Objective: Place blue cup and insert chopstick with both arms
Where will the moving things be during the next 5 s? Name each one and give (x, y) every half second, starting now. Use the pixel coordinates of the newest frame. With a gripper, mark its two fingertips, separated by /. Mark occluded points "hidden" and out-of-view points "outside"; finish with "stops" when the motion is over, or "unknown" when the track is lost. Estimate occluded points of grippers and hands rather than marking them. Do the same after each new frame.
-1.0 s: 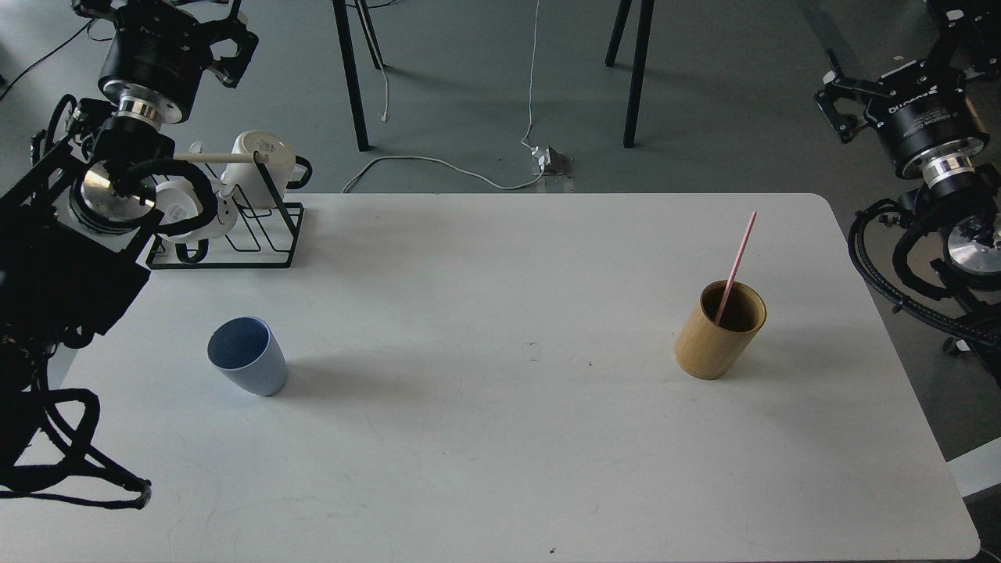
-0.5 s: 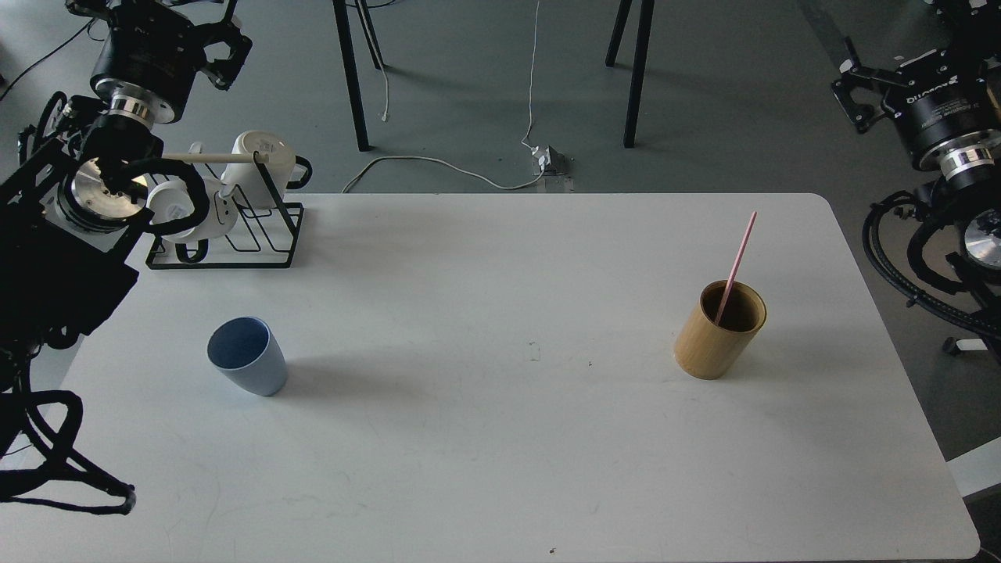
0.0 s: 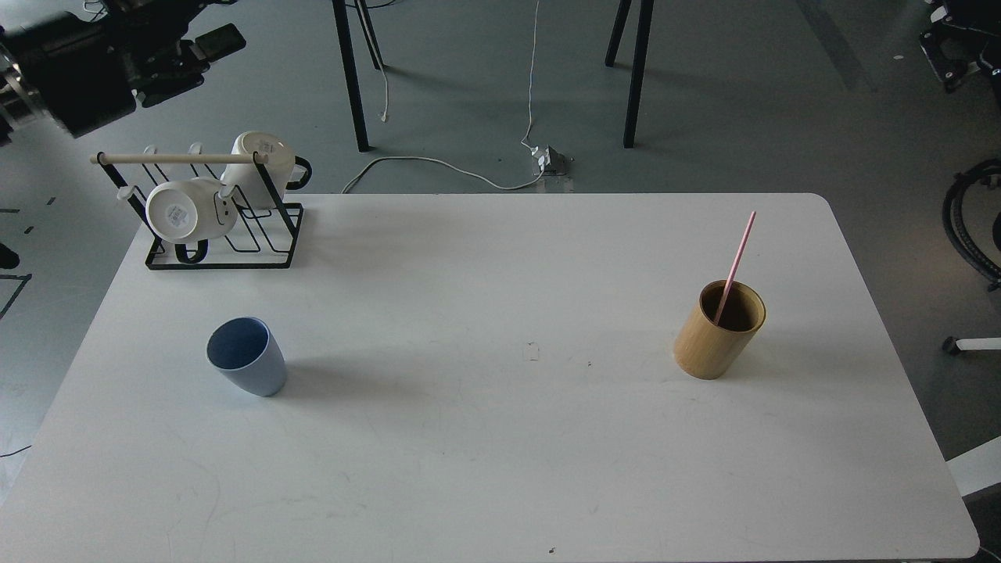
blue cup: (247, 357) (247, 357) (248, 356) (256, 355) (366, 293) (519, 356) (530, 371) stops
robot's left gripper: outside/(241, 25) (244, 238)/(203, 223) (227, 326)/(198, 309) (227, 329)/(224, 328) (334, 255)/(334, 255) (520, 319)/(520, 318) (524, 351)/(510, 324) (566, 247)/(523, 218) outside/(437, 43) outside/(272, 44) outside/(257, 41)
robot's right gripper: outside outside/(938, 7) outside/(939, 7) outside/(947, 11) outside/(945, 21) outside/(958, 4) outside outside (904, 47)/(898, 113) (765, 203)/(807, 216) (732, 249)/(757, 250)

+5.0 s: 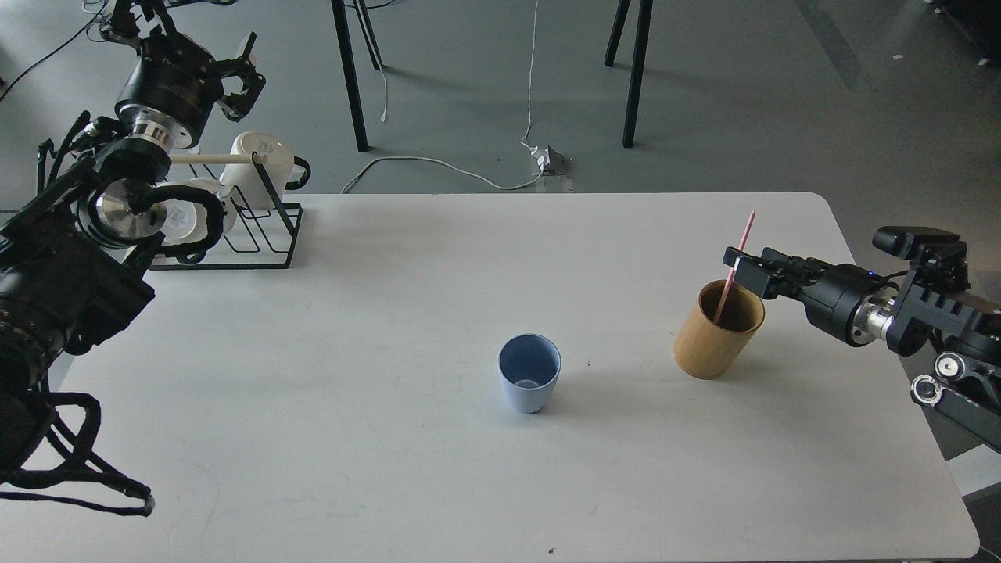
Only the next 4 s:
pink chopstick: (730, 283) (730, 283) (745, 252) (734, 221) (641, 250) (548, 279) (518, 310) (519, 328) (519, 328)
robot's left gripper: outside/(257, 41) outside/(260, 45) outside/(256, 42) outside/(252, 41) outside/(252, 41) outside/(237, 38) stops
robot's right gripper: (729, 252)/(752, 252) (717, 255)/(720, 254) (723, 244)/(724, 244) (761, 73)/(762, 73) (529, 187)/(531, 187) (495, 247)/(496, 246) (499, 286)/(511, 281) (506, 183)/(556, 179) outside/(686, 3)

